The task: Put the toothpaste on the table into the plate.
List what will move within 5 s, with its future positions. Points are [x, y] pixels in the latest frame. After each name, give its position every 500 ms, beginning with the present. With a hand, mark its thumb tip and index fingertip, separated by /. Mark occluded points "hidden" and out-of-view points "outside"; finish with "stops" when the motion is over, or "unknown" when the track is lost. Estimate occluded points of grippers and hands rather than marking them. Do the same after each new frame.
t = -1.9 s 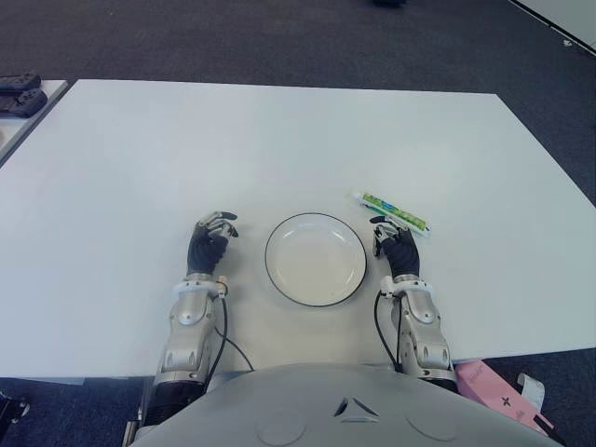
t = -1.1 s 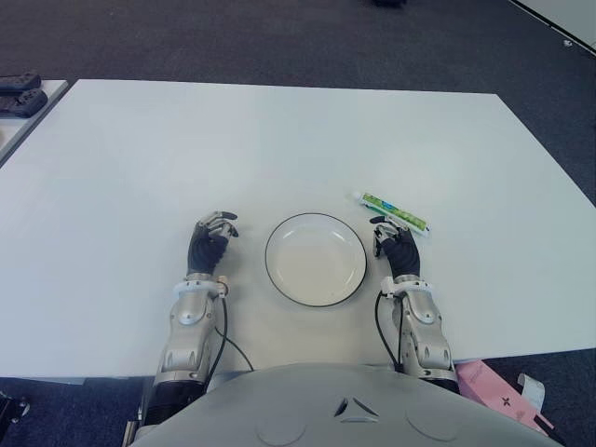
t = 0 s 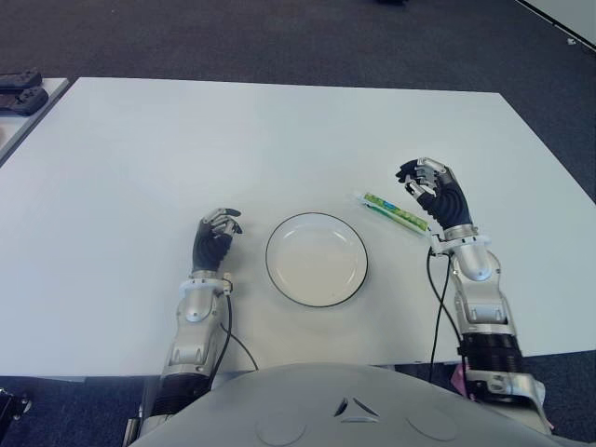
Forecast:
left robot hand: [232, 223]/[240, 214] [231, 223]/[240, 214] [230, 222]/[240, 213] [229, 221]/[237, 212] [227, 221]/[235, 211] [226, 221]/[234, 212] [225, 222]/[234, 213] [224, 226]/[232, 217] [221, 231]/[228, 222] [218, 232]/[226, 223] [216, 234]/[224, 224]
right robot hand: [407, 179]/[399, 168] [395, 169]/[394, 142] [389, 177]/[385, 160] [378, 190]/[374, 176] [368, 205]/[365, 191] [368, 218]/[362, 200] [366, 228]/[359, 207] [358, 228]/[355, 206] [350, 217]/[353, 194] [357, 209]/[361, 186] [365, 201]/[368, 178]

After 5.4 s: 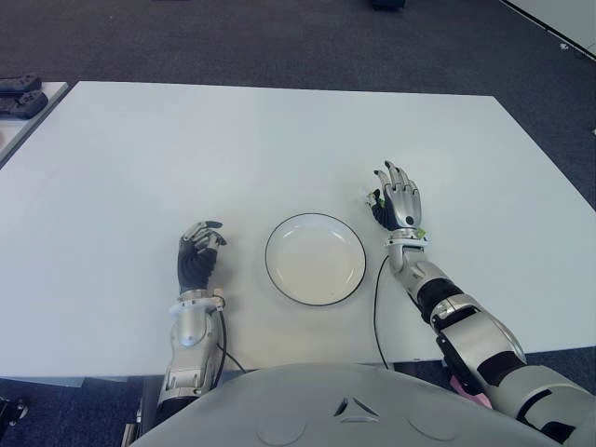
green toothpaste tube: [393, 215] [393, 215] [395, 216] [393, 220] [389, 225] [388, 229] [394, 229] [400, 229] [406, 229] [409, 228] [411, 226]
right robot hand: [371, 195]/[374, 171] [381, 193]/[380, 179] [376, 194]/[382, 177] [372, 207]/[379, 188] [370, 223]/[375, 203] [369, 235]/[373, 215] [377, 234]/[381, 214] [384, 232]/[388, 213] [390, 230]/[397, 211] [391, 226]/[399, 208] [392, 225]/[402, 207]

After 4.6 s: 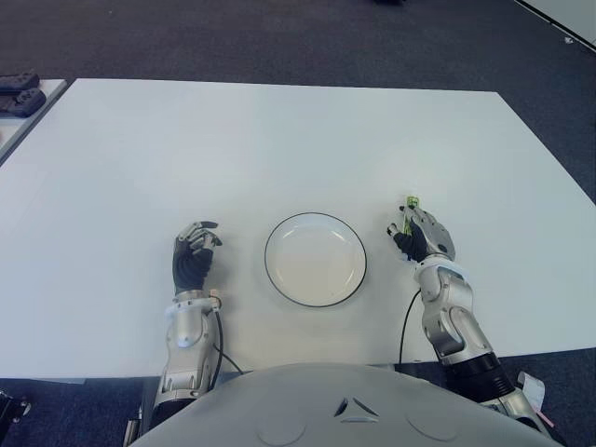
green toothpaste tube: [410, 227] [412, 226] [406, 219] [403, 213] [403, 209] [403, 211] [403, 213] [403, 215] stops
right robot hand: [391, 225]/[399, 208] [392, 224]/[402, 207] [387, 221]/[396, 201] [388, 211]/[393, 194] [398, 200]/[395, 192] [401, 203]/[396, 196] [402, 204]/[396, 198] [398, 206]/[392, 198] [390, 207]/[387, 197] [386, 205]/[394, 194] [386, 202]/[402, 192]

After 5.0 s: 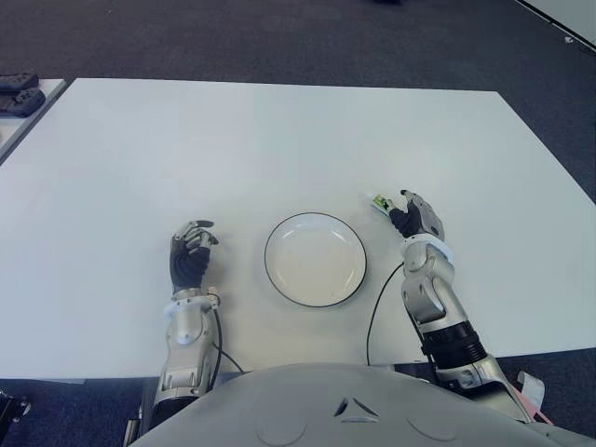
green toothpaste tube: [403, 219] [403, 219] [403, 219] [403, 216] [403, 210] [402, 207] [402, 206] [403, 205] [411, 205] [416, 205] [416, 205]
right robot hand: [386, 202]/[402, 192] [385, 203]/[400, 191] [380, 211]/[395, 196] [378, 219]/[395, 204] [380, 212]/[395, 196] [378, 199]/[395, 188] [379, 197]/[396, 186] [380, 196]/[395, 185] [388, 197]/[399, 186] [394, 198]/[402, 187] [395, 198]/[402, 187]

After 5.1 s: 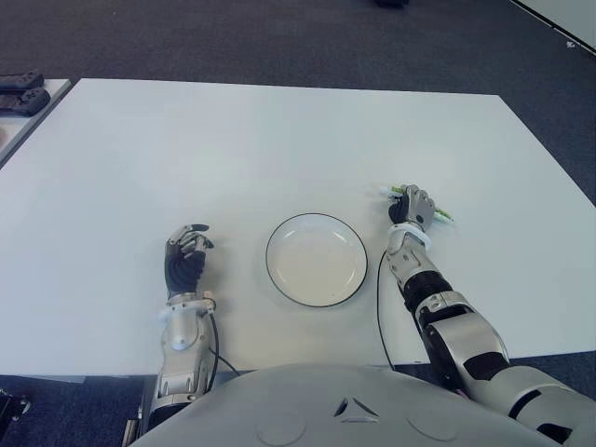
green toothpaste tube: [416, 205] [411, 209] [401, 211] [379, 192] [362, 196] [342, 218] [328, 250] [325, 254] [319, 262] [315, 266] [315, 264]
right robot hand: [395, 198]/[402, 187] [392, 204]/[394, 192] [385, 205]/[383, 194] [368, 194]/[361, 178] [349, 207]/[337, 190] [332, 231]/[317, 215] [321, 264]/[304, 252] [318, 271]/[299, 254] [313, 279]/[293, 250] [306, 283]/[289, 245] [307, 275]/[299, 230]

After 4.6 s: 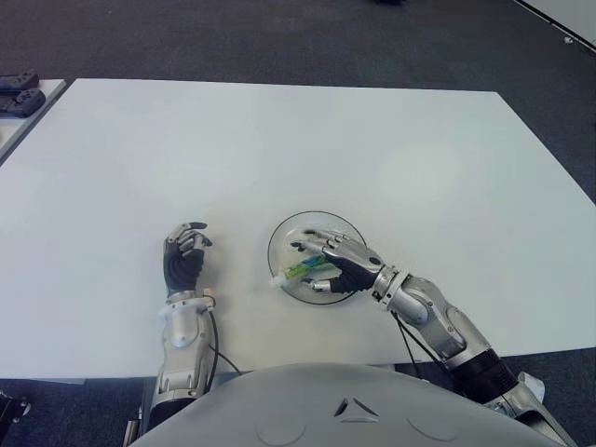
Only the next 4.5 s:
right robot hand: [303, 281]/[291, 244] [309, 273]/[302, 225] [315, 264]/[313, 206] [329, 243]/[332, 193] [361, 212]/[360, 194] [375, 214]/[368, 202] [375, 217]/[367, 207] [375, 217]/[367, 208] [375, 218]/[365, 211] [374, 224]/[363, 218]

